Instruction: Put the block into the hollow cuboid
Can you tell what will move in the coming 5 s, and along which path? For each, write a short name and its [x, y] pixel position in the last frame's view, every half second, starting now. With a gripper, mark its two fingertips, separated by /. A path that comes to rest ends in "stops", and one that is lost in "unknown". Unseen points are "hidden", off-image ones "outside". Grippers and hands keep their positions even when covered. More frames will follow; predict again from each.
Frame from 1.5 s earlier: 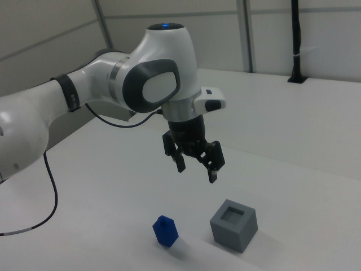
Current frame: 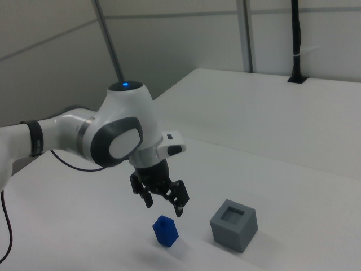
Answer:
blue block: [166, 231] [166, 231] [166, 231] [166, 231] [172, 217] [189, 208] [211, 204] [229, 201] [230, 205] [230, 208] [231, 210]
gripper: [180, 214]/[153, 207] [174, 221]/[149, 214] [173, 230]/[149, 222] [169, 232]/[154, 227] [171, 224]/[158, 220] [197, 194]/[184, 189] [225, 194]/[210, 189] [232, 203]/[216, 198] [233, 209]/[217, 205] [233, 212]/[217, 207] [237, 212]/[211, 205]

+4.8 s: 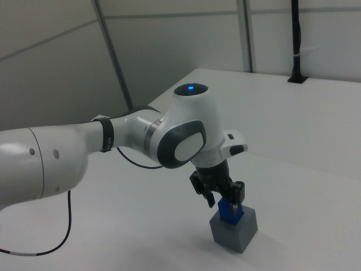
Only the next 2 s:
gripper: [235, 212]/[215, 207] [239, 207]/[210, 199] [232, 194]/[202, 187] [215, 182]/[185, 175] [201, 175]/[172, 169]

